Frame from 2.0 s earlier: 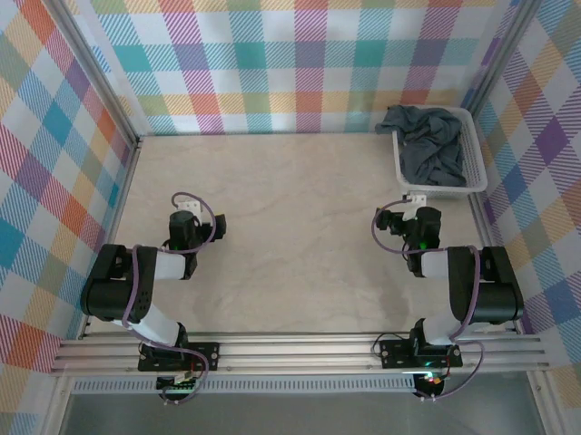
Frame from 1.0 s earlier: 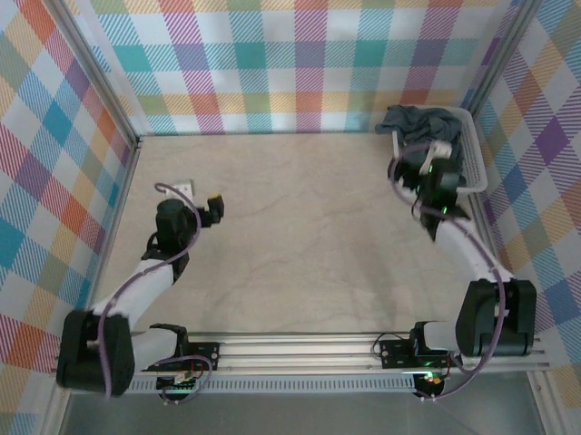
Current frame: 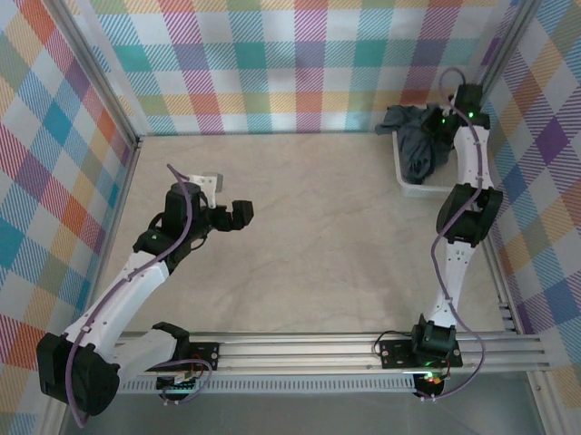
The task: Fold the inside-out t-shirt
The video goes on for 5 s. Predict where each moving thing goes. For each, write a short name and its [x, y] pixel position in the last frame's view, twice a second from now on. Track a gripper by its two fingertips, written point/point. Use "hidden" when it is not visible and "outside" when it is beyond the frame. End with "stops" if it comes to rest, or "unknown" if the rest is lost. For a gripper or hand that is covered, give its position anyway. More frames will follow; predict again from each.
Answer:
grey-blue t-shirt: [420, 140] [373, 173] [325, 207] [315, 214] [295, 198] [288, 219] [288, 225] [287, 219] [282, 198] [278, 216] [283, 238]
robot's left gripper: [219, 203]/[249, 205] [233, 182]/[262, 187] [222, 200]/[253, 197] [247, 226]/[266, 217] [223, 187]/[223, 187] [199, 214]/[210, 208] [215, 245]/[229, 238] [251, 233]/[252, 233] [219, 159]/[220, 159] [220, 155]/[223, 154] [245, 205]/[265, 203]
robot's right gripper: [425, 127]/[426, 127] [399, 30]/[400, 31] [323, 181]/[343, 184] [335, 234]/[346, 236] [357, 187]/[357, 187] [347, 193]/[361, 195] [326, 237]/[343, 240] [322, 210]/[323, 210] [335, 162]/[335, 162] [315, 149]/[317, 149] [350, 222]/[363, 223]

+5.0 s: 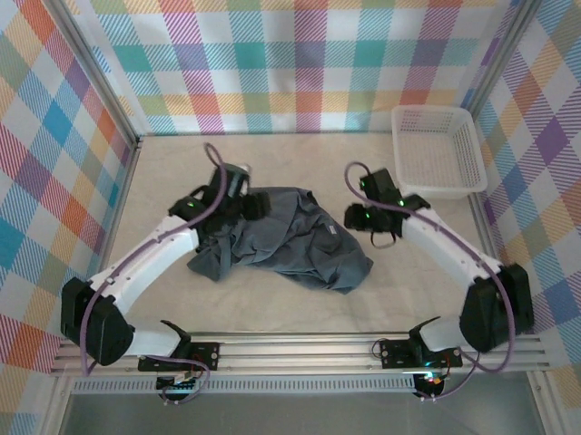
grey-blue t-shirt: [283, 238] [283, 238] [280, 228] [263, 158] [294, 168] [297, 197] [285, 203] stops
robot's left gripper: [244, 203]/[263, 202] [259, 240]/[272, 247] [244, 181]/[244, 181] [116, 92]/[116, 92] [110, 85]/[110, 84] [174, 106]/[183, 102] [206, 119]/[231, 117] [259, 236]/[273, 268] [267, 242]/[277, 275] [309, 262]/[315, 294] [312, 243]/[325, 263]
robot's right gripper: [349, 220]/[362, 221] [359, 265]/[364, 267] [364, 201]/[364, 201] [434, 99]/[434, 99] [503, 22]/[503, 22] [381, 64]/[383, 64] [371, 137]/[390, 141] [355, 276]/[371, 286] [355, 279]/[355, 279] [352, 261]/[352, 261] [357, 244]/[357, 244]

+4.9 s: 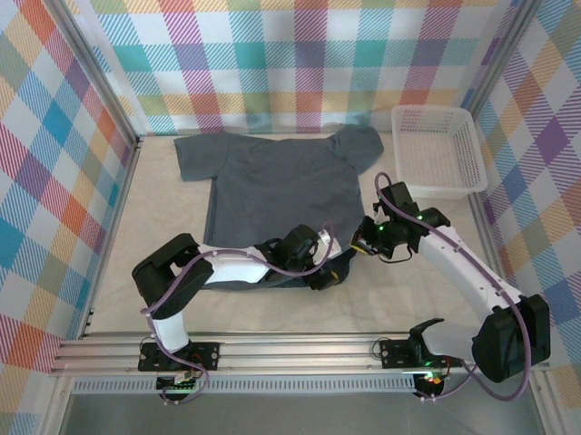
grey-blue t-shirt: [281, 204] [281, 203] [281, 199] [280, 194] [280, 187] [300, 198] [304, 204] [307, 209] [305, 210] [303, 212] [307, 216]
robot's left gripper: [319, 248]/[333, 273] [298, 225]/[298, 226] [305, 200]/[306, 200] [304, 183]/[305, 183] [307, 174]/[307, 174] [335, 141]/[336, 141] [371, 129]/[372, 130] [350, 150]/[350, 151] [328, 141]/[328, 142] [234, 197]/[235, 197] [219, 216]/[243, 208]
robot's right gripper: [354, 245]/[354, 245] [350, 239]/[360, 243] [297, 231]/[297, 231] [296, 222]/[296, 222] [307, 188]/[307, 188] [293, 191]/[293, 191] [279, 187]/[279, 187] [283, 216]/[305, 212] [301, 236]/[305, 234] [306, 201]/[306, 201] [318, 152]/[318, 152]

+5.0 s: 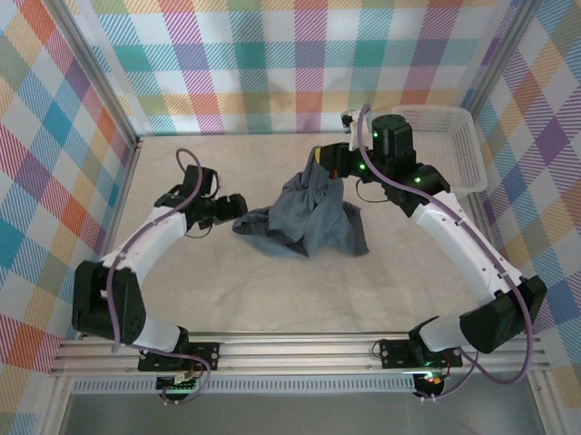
grey-blue t-shirt: [307, 216] [303, 221] [289, 224] [290, 227] [290, 230] [296, 226] [299, 223] [297, 228] [295, 229] [300, 229] [302, 231]
robot's left gripper: [219, 217]/[243, 209] [297, 199]/[301, 197] [277, 168]/[277, 168] [287, 190]/[287, 190] [246, 189]/[246, 189] [237, 204]/[252, 203] [277, 195]/[281, 195] [269, 191]/[269, 191] [268, 186]/[268, 185] [235, 185]/[252, 176] [252, 216]/[278, 219]
robot's right gripper: [318, 152]/[318, 152] [312, 162]/[312, 162] [330, 281]/[331, 281] [302, 211]/[322, 202] [299, 200]/[299, 200] [302, 188]/[302, 188] [299, 187]/[299, 187] [319, 196]/[328, 199] [269, 218]/[283, 213] [289, 195]/[289, 195] [288, 206]/[288, 206]

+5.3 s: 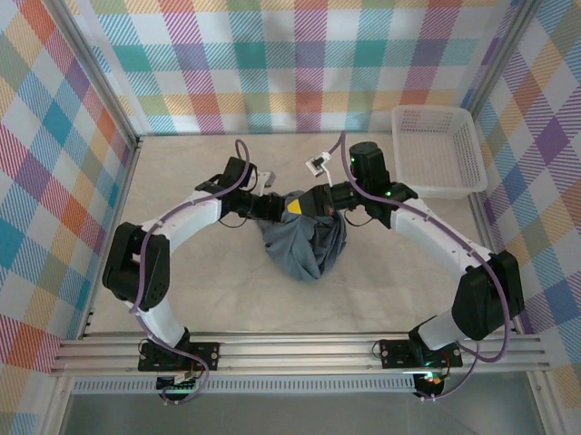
robot's left gripper: [271, 212]/[287, 212] [277, 174]/[277, 174] [279, 185]/[279, 184] [267, 189]/[270, 188] [249, 199]/[262, 199] [280, 207]/[287, 205] [281, 212]/[291, 208] [288, 210]/[291, 208] [283, 187]/[283, 187] [294, 177]/[294, 177] [289, 170]/[293, 169]
robot's right gripper: [290, 208]/[290, 208] [321, 245]/[326, 245] [291, 214]/[304, 202] [284, 190]/[284, 190] [298, 180]/[298, 180] [298, 179]/[298, 179] [301, 176]/[301, 176] [301, 173]/[301, 174] [317, 183]/[318, 184] [299, 212]/[312, 202] [301, 197]/[301, 197]

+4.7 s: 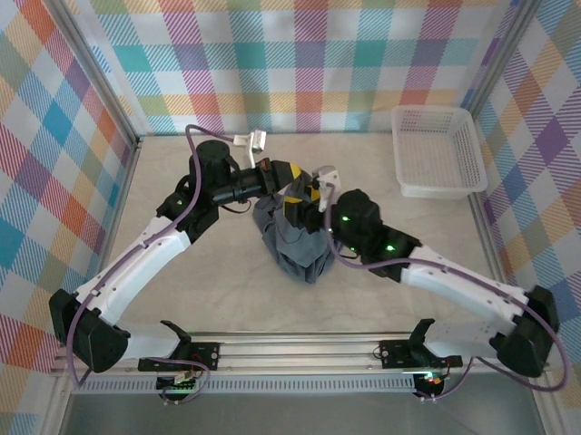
robot's left gripper: [299, 171]/[299, 171] [272, 172]/[288, 175] [284, 221]/[301, 239] [284, 197]/[302, 215] [293, 188]/[304, 198] [284, 166]/[284, 166] [280, 180]/[281, 180] [281, 181]/[281, 181] [281, 183]/[281, 183] [251, 186]/[260, 188] [250, 214]/[272, 218]
robot's right gripper: [287, 198]/[306, 189] [314, 204]/[315, 203] [308, 217]/[308, 217] [307, 217]/[307, 217] [307, 219]/[307, 219] [321, 198]/[324, 197] [290, 211]/[298, 204] [287, 186]/[299, 180] [272, 201]/[284, 192] [280, 199]/[280, 199] [285, 198]/[285, 198]

